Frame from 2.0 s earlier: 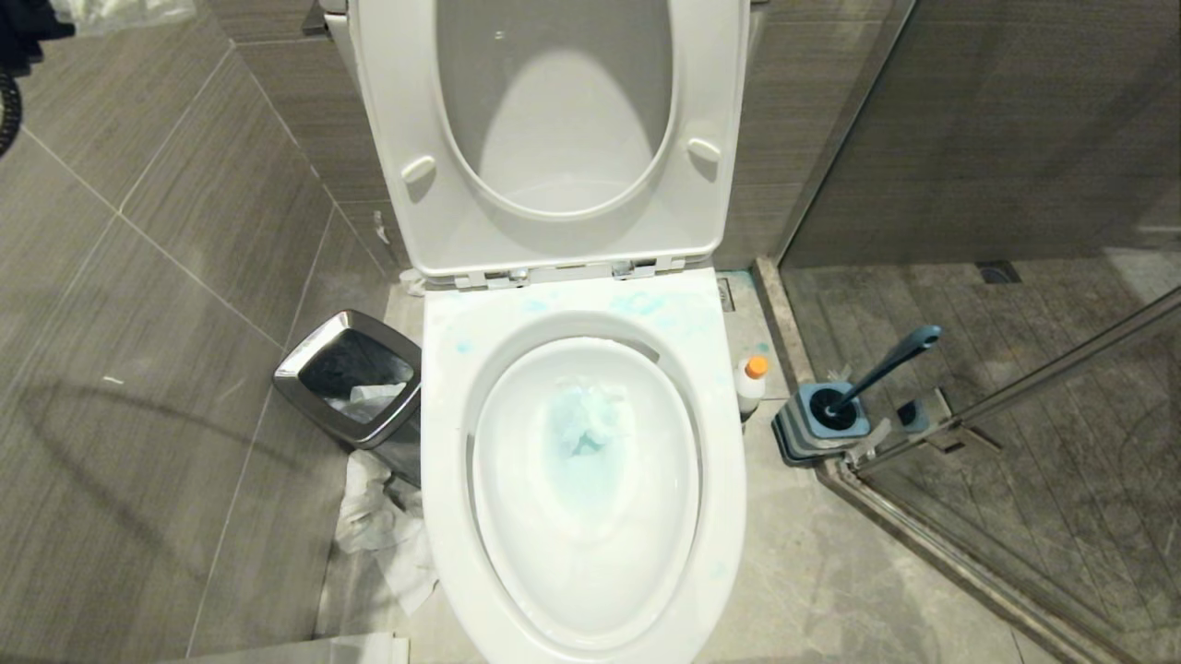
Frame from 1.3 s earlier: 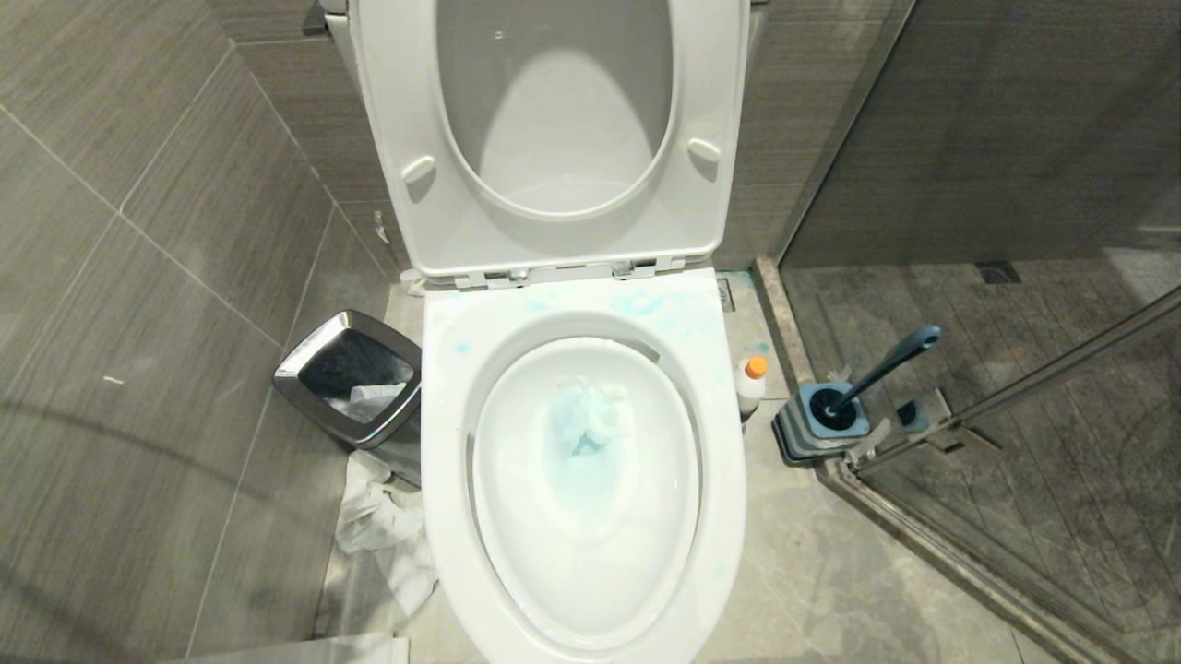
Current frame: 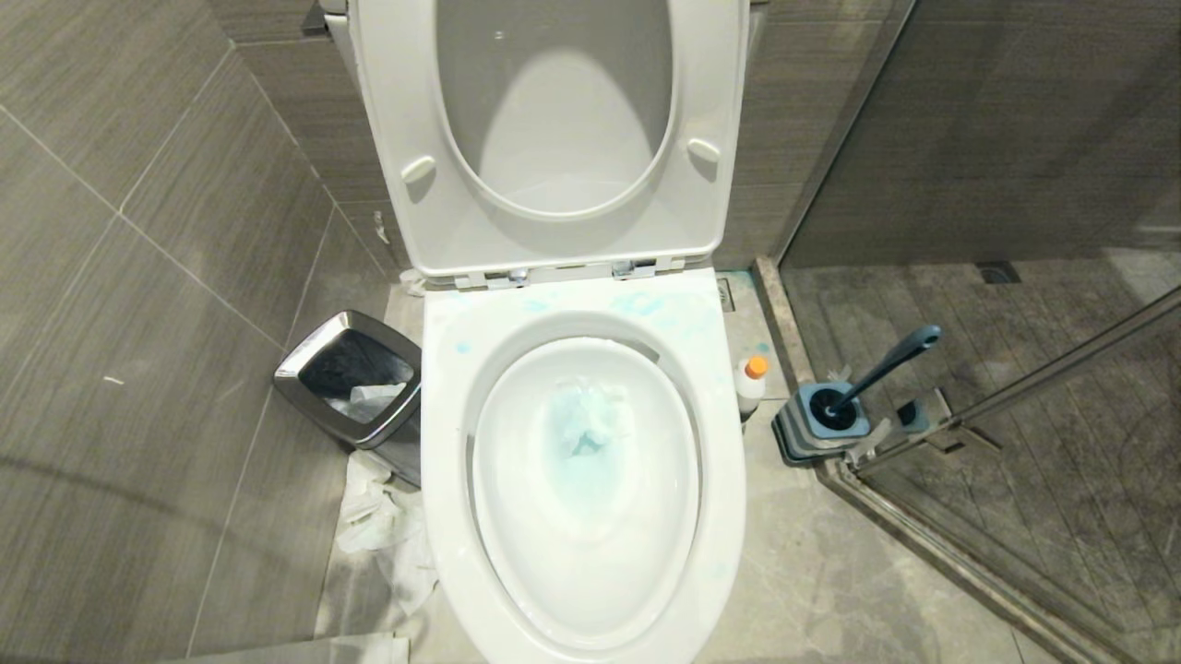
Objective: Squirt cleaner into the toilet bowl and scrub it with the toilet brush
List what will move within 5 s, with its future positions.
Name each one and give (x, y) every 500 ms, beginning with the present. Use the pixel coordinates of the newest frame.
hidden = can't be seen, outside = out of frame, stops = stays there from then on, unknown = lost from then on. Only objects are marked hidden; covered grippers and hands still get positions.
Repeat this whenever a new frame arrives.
white cleaner bottle with orange cap: (747, 391) (747, 391) (747, 391) (747, 391) (747, 391) (747, 391) (747, 391) (750, 384) (759, 365) (774, 340) (792, 318)

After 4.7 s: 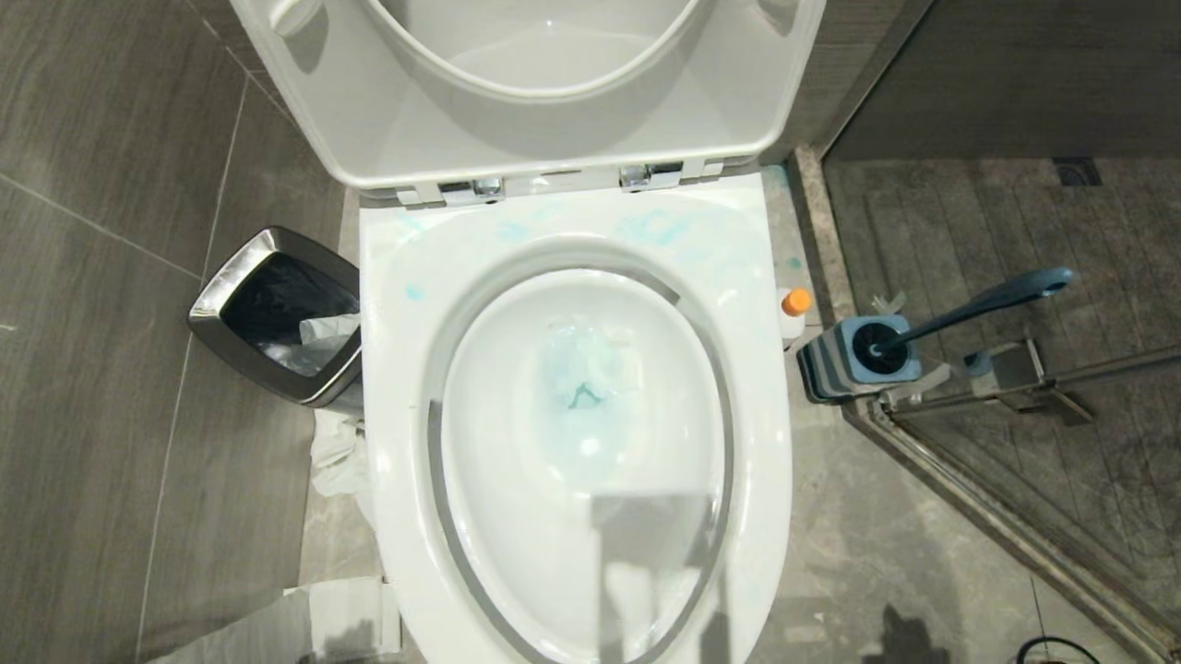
white cleaner bottle with orange cap: (782, 328) (801, 310) (809, 302) (814, 297) stops
robot's right gripper: outside outside outside outside outside outside outside (1003, 506) (917, 470) (884, 456) (880, 465)

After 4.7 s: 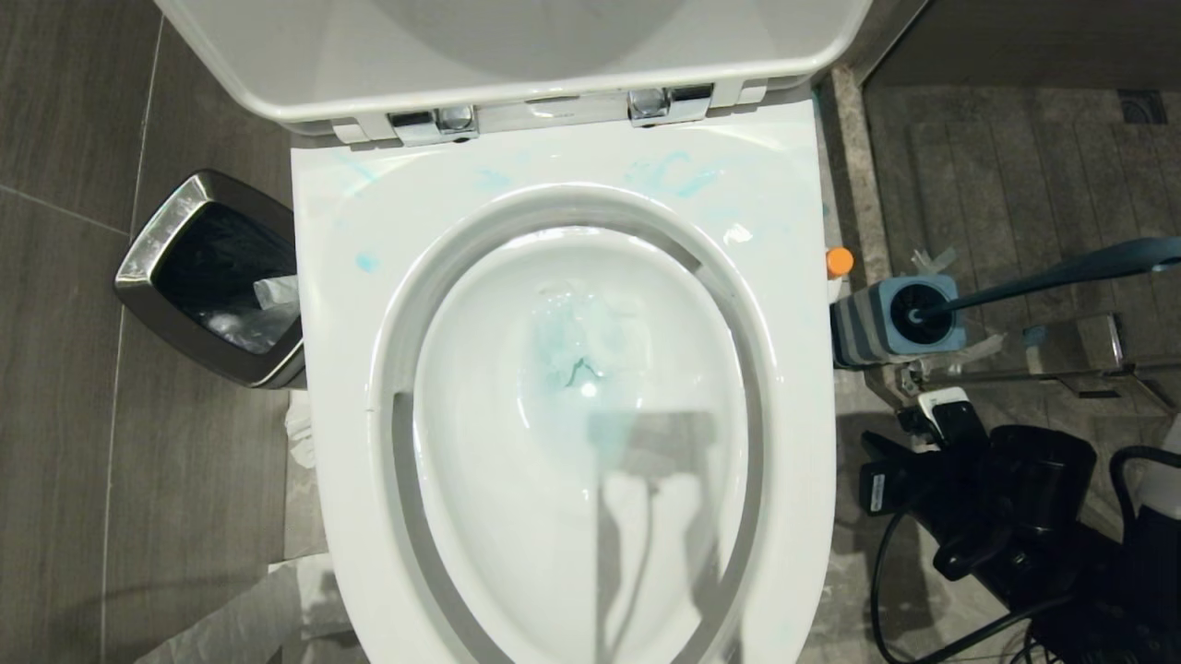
robot's right gripper: (881, 458) (876, 465) (857, 431) (842, 407) (821, 369) (800, 341) (795, 315) (788, 301) (780, 297) (785, 285) (788, 286)

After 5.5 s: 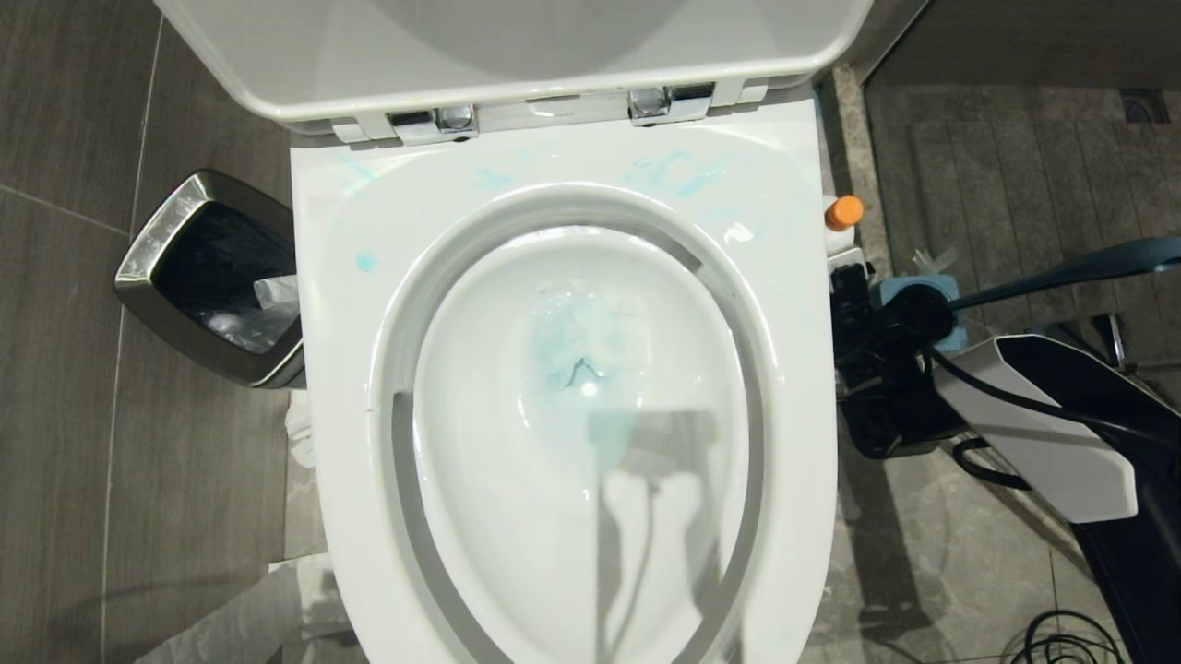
white cleaner bottle with orange cap: (825, 266) (863, 185) (902, 104) (949, 68) (998, 89) (1051, 141) (1107, 225) (1132, 224) (1113, 207) (1079, 179) (1052, 166)
robot's right gripper: (804, 257) (853, 176) (931, 80) (1038, 32) (1078, 36) (1161, 111) outside outside outside (1155, 177) (1083, 168)

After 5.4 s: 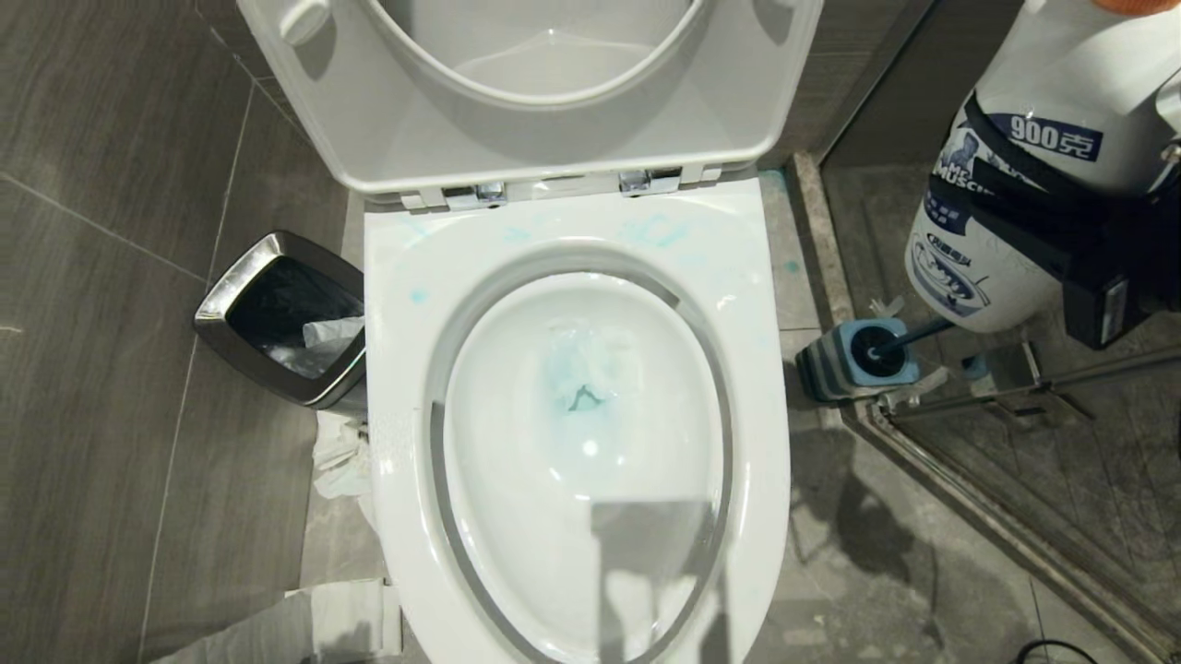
white cleaner bottle with orange cap: (1031, 162) (1035, 167) (1009, 178) (977, 191) (919, 192) (827, 166) (815, 173) (820, 166) (826, 141) (831, 117) (833, 106)
robot's right gripper: (1064, 176) (1067, 182) (1068, 198) (998, 224) (960, 214) (884, 183) (832, 196) (807, 170) (789, 159) (801, 139) (803, 134)

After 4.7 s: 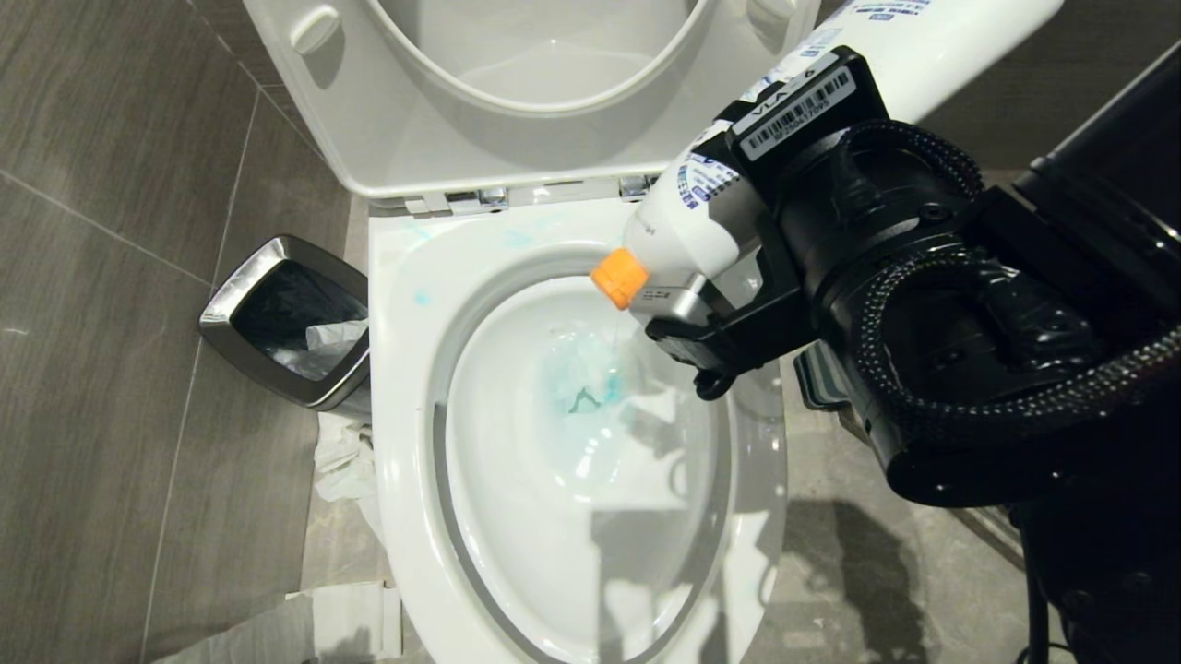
white cleaner bottle with orange cap: (834, 105) (832, 108) (834, 105) (876, 103) (920, 178) (921, 200) (914, 111) (966, 18) (992, 3) (982, 21) (893, 85)
robot's right gripper: (805, 133) (801, 136) (803, 132) (832, 109) (908, 187) (896, 204) (909, 128) outside outside outside (812, 57)

